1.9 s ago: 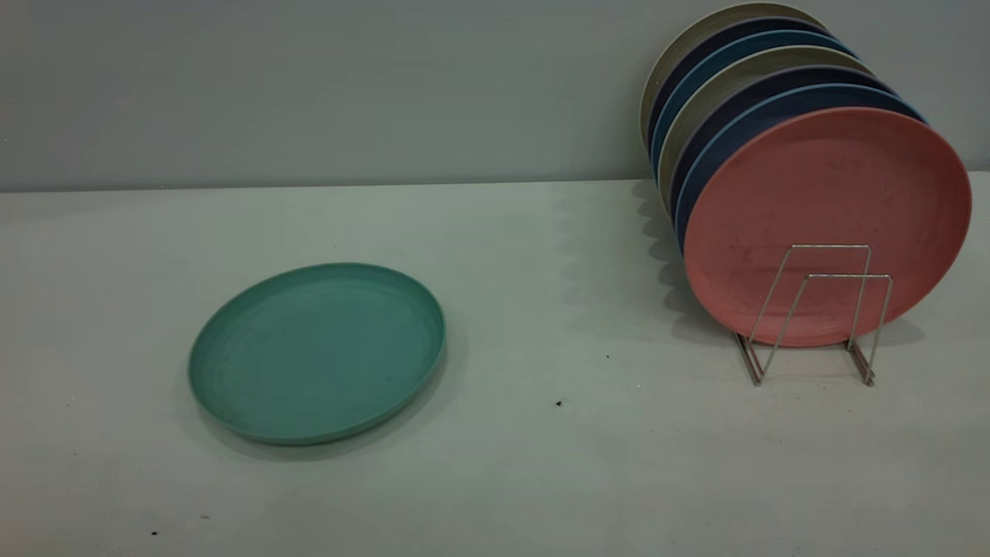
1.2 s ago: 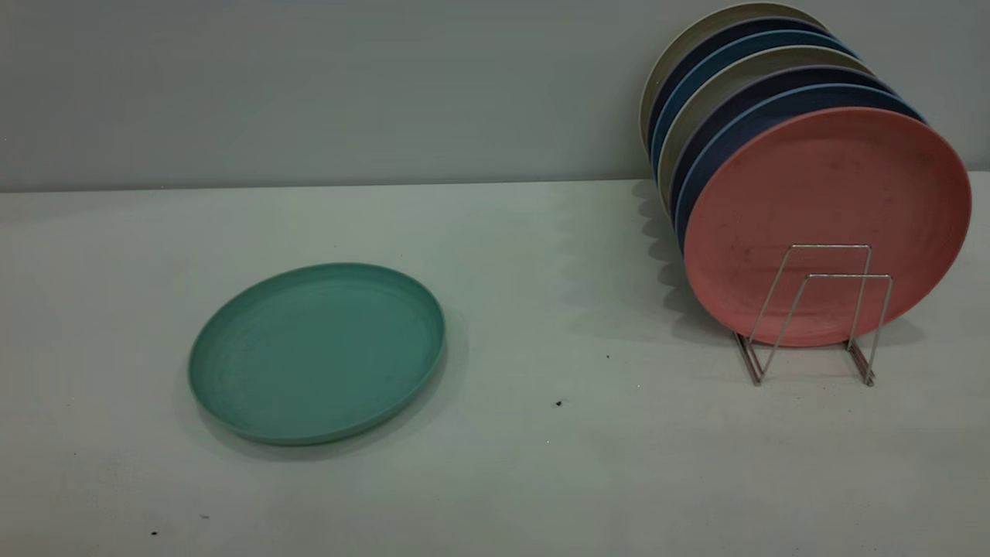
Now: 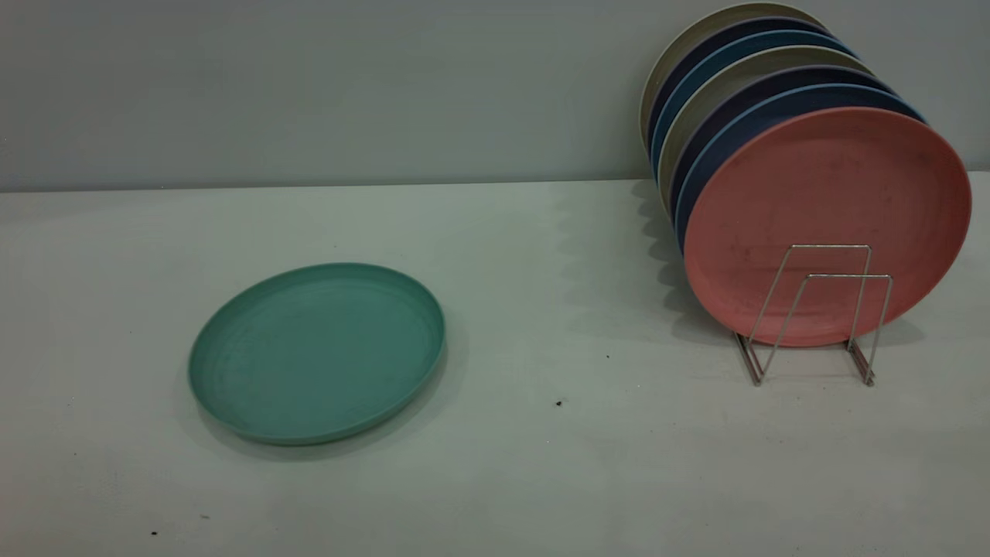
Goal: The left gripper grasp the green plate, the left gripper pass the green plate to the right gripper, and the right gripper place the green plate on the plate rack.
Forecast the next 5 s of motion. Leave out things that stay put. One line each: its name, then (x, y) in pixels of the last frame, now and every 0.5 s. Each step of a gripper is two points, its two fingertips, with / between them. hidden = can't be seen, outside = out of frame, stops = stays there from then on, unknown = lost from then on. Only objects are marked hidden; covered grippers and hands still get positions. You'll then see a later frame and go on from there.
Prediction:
green plate: (317, 353) (317, 353) (317, 353) (317, 353) (317, 353) (317, 353) (317, 353) (327, 356) (365, 339) (412, 296) (436, 310)
robot's left gripper: outside outside outside outside outside/(29, 171) (76, 325)/(140, 313) (178, 379)/(231, 363) (224, 373)/(238, 367) (254, 306)/(255, 306) (326, 279)/(327, 278) (320, 293)/(321, 292)
robot's right gripper: outside outside outside outside (802, 79)/(852, 82) (533, 191)/(583, 200) (532, 201)/(583, 209) (532, 198)/(586, 215) (561, 201)/(600, 235) (546, 206)/(580, 240) (632, 188)/(662, 220)

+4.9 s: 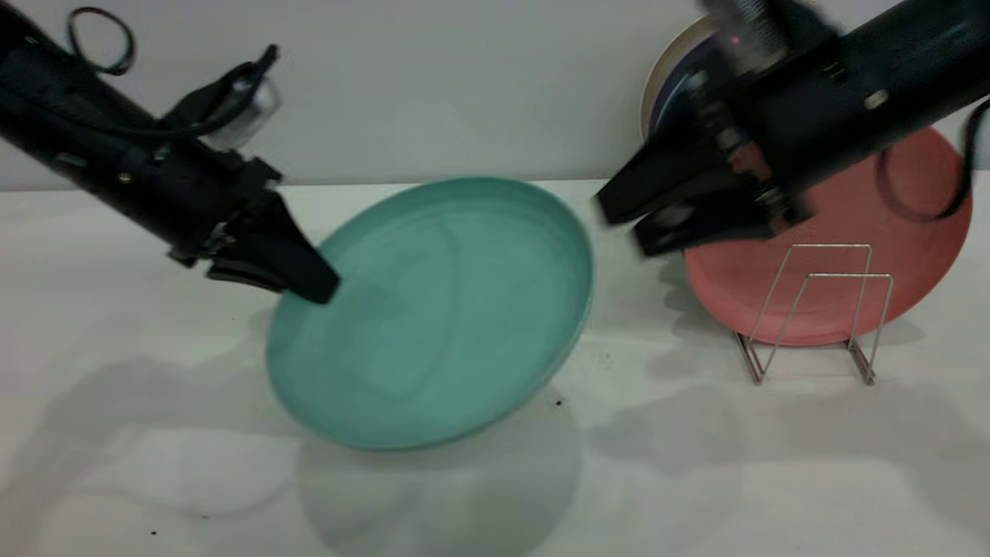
green plate: (430, 314) (467, 290) (498, 282) (505, 271) (633, 164) (827, 82) (854, 116) (850, 137) (856, 174) (857, 250) (846, 254)
robot's left gripper: (332, 293)/(333, 293) (361, 274)/(362, 274) (384, 270)/(387, 268) (378, 263)/(410, 232) (311, 89)/(333, 72) (274, 77)/(299, 66) (274, 78)/(299, 66) (274, 77)/(299, 66) (274, 77)/(299, 66) (265, 50)/(291, 37) outside
robot's right gripper: (603, 213)/(634, 244) (601, 208)/(634, 239) (600, 231)/(610, 237) (625, 230)/(629, 231) (727, 77)/(730, 75) outside outside (909, 6)/(910, 0) (901, 27)/outside outside outside

